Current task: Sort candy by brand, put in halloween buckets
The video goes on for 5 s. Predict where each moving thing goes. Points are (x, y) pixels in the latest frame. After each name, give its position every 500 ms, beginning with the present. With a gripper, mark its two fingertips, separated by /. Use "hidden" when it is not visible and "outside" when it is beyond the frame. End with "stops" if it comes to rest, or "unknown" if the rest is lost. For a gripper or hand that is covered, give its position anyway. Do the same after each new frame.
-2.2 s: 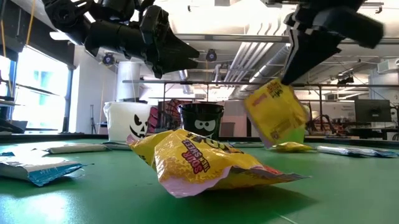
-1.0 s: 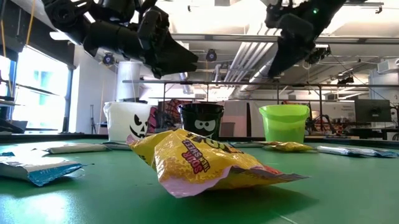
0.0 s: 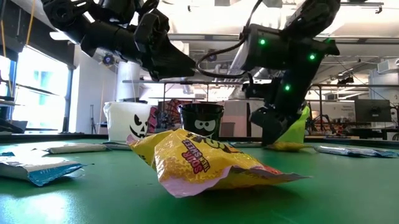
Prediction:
yellow candy packet: (273, 145) (274, 130) (272, 100) (280, 87) (276, 103) hidden hidden hidden hidden hidden hidden
robot's left gripper: (195, 73)/(195, 65) (194, 73)/(195, 66) (194, 73)/(195, 66) (194, 74)/(195, 66) (193, 77)/(194, 69) (193, 77)/(194, 69) (193, 77)/(194, 69) (192, 79)/(193, 71) (189, 84)/(190, 77) (182, 96)/(184, 93) (199, 104)/(200, 103)
robot's right gripper: (265, 148)/(270, 144) (263, 129)/(263, 129) (267, 79)/(267, 79) (279, 77)/(279, 77) (272, 101)/(272, 101) (276, 115)/(278, 114) (274, 106)/(280, 104) (279, 112)/(279, 112) (271, 94)/(271, 94) (257, 85)/(257, 85) (260, 82)/(260, 82)

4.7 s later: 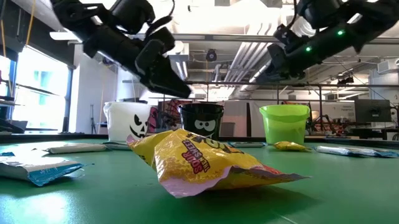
yellow candy packet: hidden hidden hidden hidden hidden hidden hidden hidden (211, 142) (215, 138) (222, 125)
robot's left gripper: (190, 96)/(191, 93) (203, 107)/(203, 107) (200, 129)/(200, 135) (196, 134)/(198, 141) (194, 139)/(195, 145) (196, 142)/(196, 142) (199, 131)/(199, 131) (198, 137)/(199, 140) (199, 142)/(199, 145) (205, 132)/(205, 132) (211, 111)/(211, 111)
robot's right gripper: (256, 81)/(256, 81) (263, 83)/(263, 83) (268, 85)/(268, 85) (268, 86)/(268, 86) (268, 87)/(268, 87) (270, 98)/(270, 98) (256, 113)/(258, 112) (231, 123)/(234, 116) (231, 121)/(234, 115) (233, 123)/(235, 115) (226, 118)/(227, 110)

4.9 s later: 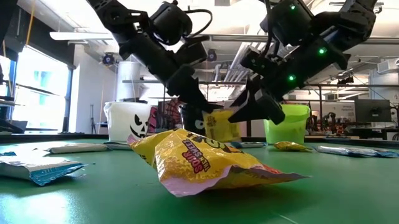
yellow candy packet: (221, 126) (225, 123) (244, 106) (262, 88) hidden hidden hidden hidden hidden hidden hidden
robot's left gripper: (211, 111)/(211, 111) (214, 108)/(214, 108) (216, 105)/(217, 105) (208, 101)/(212, 98) (207, 100)/(211, 98) (206, 101)/(210, 99) (204, 105)/(208, 104) (195, 103)/(192, 102) (146, 94)/(125, 93) (140, 86)/(95, 82) (158, 114)/(112, 120)
robot's right gripper: (229, 120)/(230, 110) (222, 119)/(223, 118) (223, 121)/(223, 121) (247, 89)/(247, 89) (278, 85)/(278, 85) (281, 109)/(282, 109) (274, 102)/(279, 98) (254, 82)/(255, 82) (253, 81)/(253, 81) (256, 73)/(256, 73) (257, 71)/(257, 71)

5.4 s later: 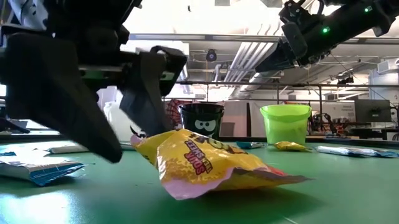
yellow Sour Patch candy packet: (210, 164) (208, 141) (207, 118) (222, 96) (229, 91) (230, 84) (224, 129) (224, 142) (225, 142) (216, 142) (212, 141)
robot's left gripper: (164, 138)/(117, 150) (157, 137)/(153, 139) (175, 91)/(175, 91) (204, 63)/(204, 63) (217, 71)/(217, 71) (225, 57)/(225, 57) (228, 50)/(228, 50) (217, 67)/(217, 67) (203, 84)/(203, 84) (197, 85)/(197, 85) (199, 86)/(199, 86)
robot's right gripper: (256, 70)/(256, 70) (256, 70)/(256, 70) (255, 70)/(255, 70) (256, 76)/(256, 76) (244, 75)/(249, 74) (232, 72)/(242, 68) (230, 78)/(232, 77) (245, 95)/(245, 95) (248, 130)/(251, 131) (243, 143)/(243, 143) (236, 112)/(236, 112)

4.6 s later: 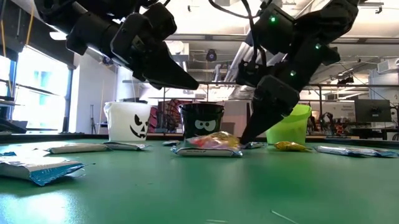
yellow Sour Patch candy packet: (213, 141) (212, 141) (212, 141) (209, 141) (201, 142) (195, 141) (199, 122) (238, 97) (286, 84) (292, 103) hidden
robot's left gripper: (197, 86)/(197, 86) (198, 87)/(198, 87) (193, 126)/(193, 126) (198, 135)/(198, 135) (201, 133)/(201, 133) (201, 127)/(201, 127) (195, 83)/(195, 83) (202, 63)/(202, 63) (200, 69)/(200, 69) stops
robot's right gripper: (242, 142)/(242, 143) (238, 108)/(238, 108) (245, 133)/(239, 123) (232, 142)/(226, 128) (216, 136)/(210, 122) (207, 143)/(203, 135) (205, 127)/(204, 127) (251, 83)/(251, 83) (289, 83)/(289, 83) (296, 105)/(296, 103) (281, 96)/(285, 93)

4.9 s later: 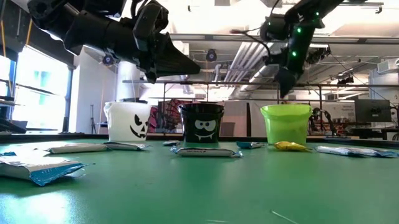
robot's right gripper: (282, 99)/(285, 95) (289, 104)/(290, 103) (279, 119)/(279, 119) (277, 123)/(277, 123) (292, 103)/(292, 103) (291, 117)/(291, 117) (271, 93)/(271, 93) (254, 79)/(254, 79) (260, 76)/(260, 76) (293, 106)/(292, 106) (282, 140)/(281, 135)

